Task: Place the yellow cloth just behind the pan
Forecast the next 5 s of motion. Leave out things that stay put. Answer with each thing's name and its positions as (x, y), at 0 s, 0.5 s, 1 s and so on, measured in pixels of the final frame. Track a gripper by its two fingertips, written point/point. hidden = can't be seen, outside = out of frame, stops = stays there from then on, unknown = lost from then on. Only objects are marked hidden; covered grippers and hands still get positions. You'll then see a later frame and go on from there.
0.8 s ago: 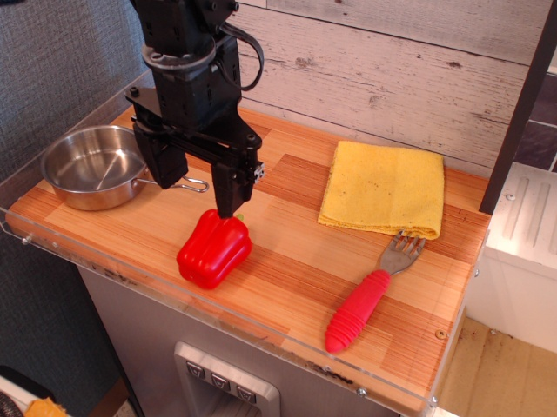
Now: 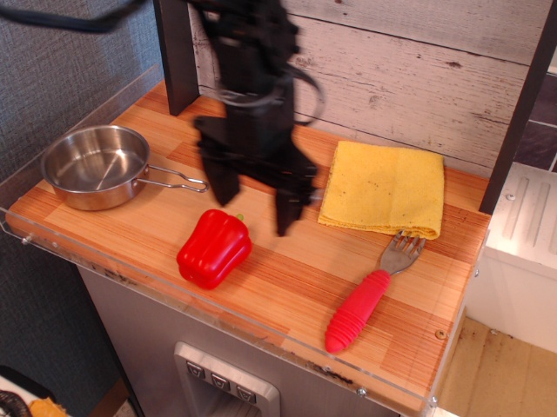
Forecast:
yellow cloth: (385, 189) (385, 189) (385, 189) (385, 189) (380, 187) (369, 182) (358, 178) (330, 169) (293, 159) (268, 151) (251, 144)
black robot gripper: (224, 204)/(283, 235) (295, 196)/(355, 218) (333, 181)/(392, 197) (342, 187)/(399, 204) (343, 189)/(399, 206) (333, 183)/(386, 201) (323, 176)/(373, 196) (298, 166)/(344, 186) (262, 155)/(305, 175) (240, 146)/(278, 169) (223, 140)/(259, 158)

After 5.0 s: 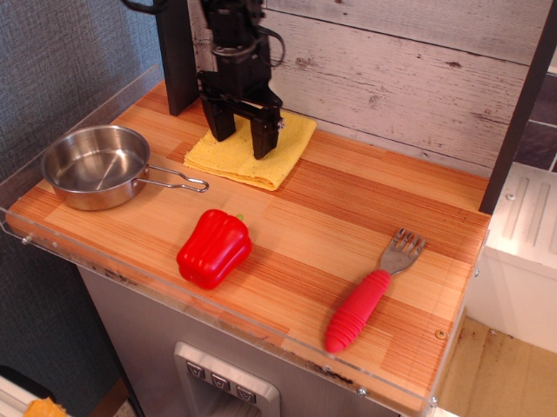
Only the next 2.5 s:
black robot gripper: (223, 140)/(259, 158) (218, 116)/(254, 129) (213, 99)/(254, 114) (215, 122)/(265, 138) (213, 136)/(264, 157) (210, 142)/(260, 166)

